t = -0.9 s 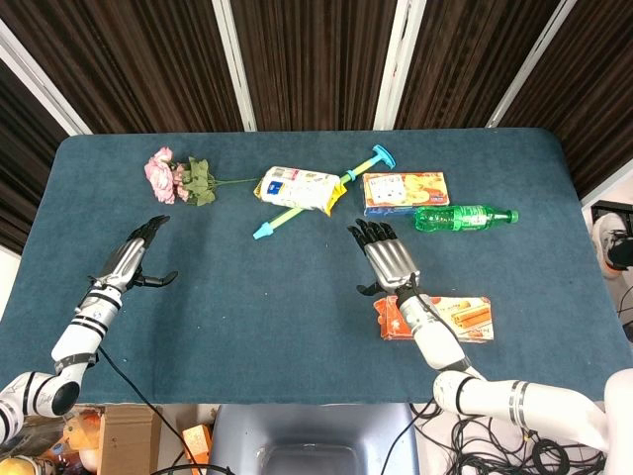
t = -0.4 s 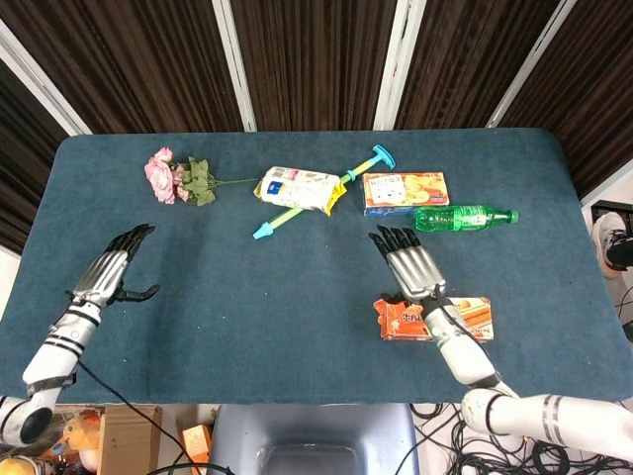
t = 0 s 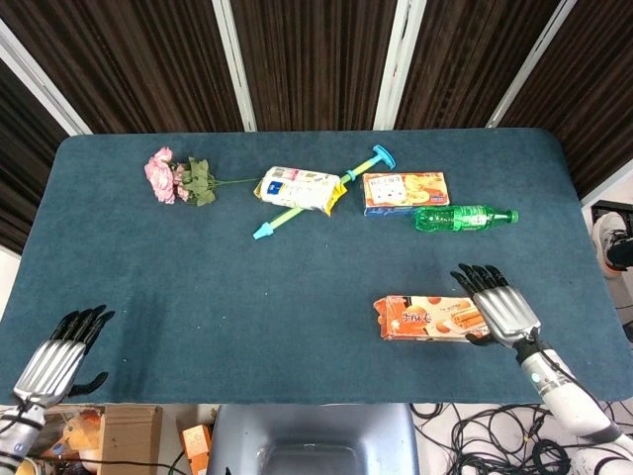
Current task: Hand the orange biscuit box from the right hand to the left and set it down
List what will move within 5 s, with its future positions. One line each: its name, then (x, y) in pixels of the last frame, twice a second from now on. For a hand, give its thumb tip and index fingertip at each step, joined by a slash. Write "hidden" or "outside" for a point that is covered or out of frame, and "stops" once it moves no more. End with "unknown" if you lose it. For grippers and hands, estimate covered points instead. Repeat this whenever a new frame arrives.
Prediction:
orange biscuit box: (434, 318) (433, 318) (430, 317) (374, 313) (288, 300) (234, 299) (224, 302) (220, 299) (187, 306) (166, 315) (163, 321)
left robot hand: (108, 373)/(114, 313) (110, 383)/(118, 324) (107, 387)/(115, 327) (148, 375)/(158, 310) (196, 353)/(209, 284) (199, 343)/(208, 274) (198, 332)/(203, 260) (191, 329)/(197, 276) (159, 336)/(160, 290) (135, 345)/(136, 293) (129, 351)/(133, 286)
right robot hand: (466, 336)/(451, 273) (471, 347)/(456, 286) (465, 345)/(457, 295) (416, 332)/(401, 285) (337, 314)/(315, 265) (279, 317)/(258, 266) (269, 323)/(249, 271) (267, 320)/(248, 267) (319, 308)/(300, 245) (368, 306)/(347, 236) (394, 312)/(373, 241)

